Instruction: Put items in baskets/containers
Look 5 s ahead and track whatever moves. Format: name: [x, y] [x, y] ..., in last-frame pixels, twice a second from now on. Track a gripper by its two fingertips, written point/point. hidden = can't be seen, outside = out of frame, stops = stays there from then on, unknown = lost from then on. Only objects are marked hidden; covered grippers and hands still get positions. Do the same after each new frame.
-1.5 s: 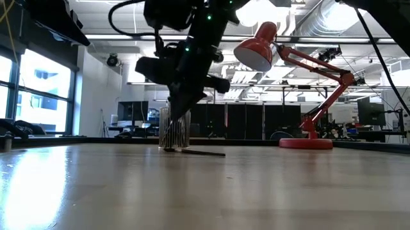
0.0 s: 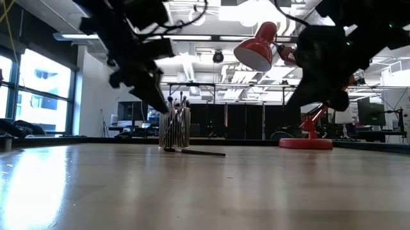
black paintbrush: [194, 152] [192, 152] [190, 152] [189, 151] [189, 152] [190, 152] [189, 152] [185, 152] [196, 152] [202, 153] [202, 153]
robot's left gripper: [166, 110]/[166, 110] [183, 129]/[178, 134] [171, 142]/[165, 147] [177, 146]/[171, 152] [182, 144]/[177, 149] [188, 123]/[198, 122] [185, 150]/[198, 149] [194, 151]/[196, 151] [219, 146]/[219, 146] [220, 132]/[220, 132] [195, 119]/[195, 119]
robot's right gripper: [286, 105]/[286, 105] [292, 111]/[292, 111] [291, 111]/[291, 111] [290, 111]/[290, 111] [289, 111]/[289, 111] [289, 111]/[289, 111] [290, 110]/[290, 110] [288, 108]/[288, 108] [286, 105]/[286, 105] [292, 113]/[292, 113] [289, 113]/[289, 113]

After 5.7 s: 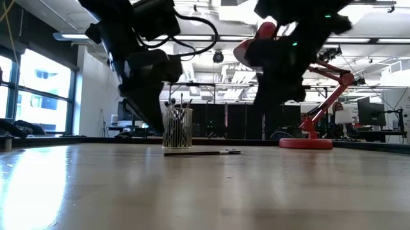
black paintbrush: [202, 153] [202, 153] [202, 153] [205, 152] [210, 152] [216, 151] [203, 137] [190, 123] [183, 116] [179, 115] [185, 91]
robot's left gripper: [162, 132]/[162, 132] [154, 134]/[154, 134] [157, 128]/[157, 128] [168, 122]/[168, 122] [170, 120]/[170, 120] [184, 111]/[184, 111] [202, 102]/[202, 102] [194, 121]/[196, 121] [185, 126]/[187, 127] [185, 128]/[185, 128] [188, 119]/[189, 119]
robot's right gripper: [248, 117]/[248, 117] [255, 137]/[255, 137] [262, 153]/[255, 152] [243, 167]/[236, 162] [242, 171]/[241, 170] [239, 153]/[239, 153] [238, 143]/[238, 143] [216, 121]/[216, 121] [205, 103]/[205, 103] [210, 107]/[209, 108] [257, 81]/[253, 84]

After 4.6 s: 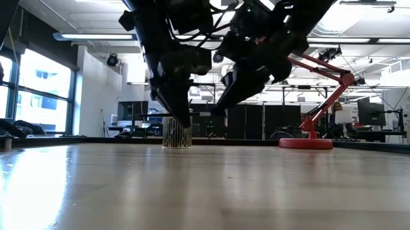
black paintbrush: [179, 114] [187, 86] [195, 57] [199, 33] [190, 28] [181, 24] [188, 38] [196, 52] [194, 64] [182, 98] [181, 119]
robot's left gripper: [185, 128]/[185, 128] [181, 123]/[181, 123] [206, 49]/[207, 48] [212, 27]/[213, 26] [196, 22]/[196, 21] [195, 24]/[195, 22] [190, 40]/[191, 32] [155, 42]/[157, 37] [132, 41]/[137, 38] [130, 44]/[134, 42] [127, 49]/[131, 47]
robot's right gripper: [215, 108]/[213, 108] [265, 76]/[262, 80] [246, 22]/[245, 33] [194, 7]/[199, 18] outside/[194, 7] [187, 0]/[188, 2] [188, 4]/[189, 5] [194, 33]/[194, 34] [196, 45]/[196, 46] [177, 76]/[177, 76] [176, 101]/[178, 102]

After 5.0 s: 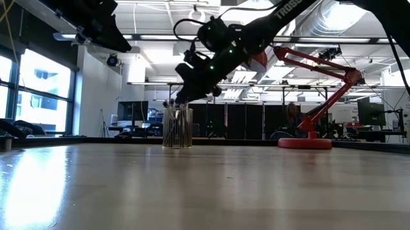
robot's left gripper: [127, 49]/[131, 47] [128, 50]/[132, 48] [129, 42]/[130, 37] [99, 39]/[92, 31] [92, 52]/[82, 45] [105, 59]/[99, 53] [107, 61]/[102, 57] stops
robot's right gripper: [176, 101]/[178, 102] [177, 82]/[184, 85] [187, 49]/[189, 50] [180, 31]/[180, 31] [179, 29]/[179, 29] [182, 33]/[182, 33] [204, 54]/[204, 54] [265, 50]/[265, 50] [324, 60]/[324, 60] [330, 34]/[330, 34] [329, 51]/[329, 51]

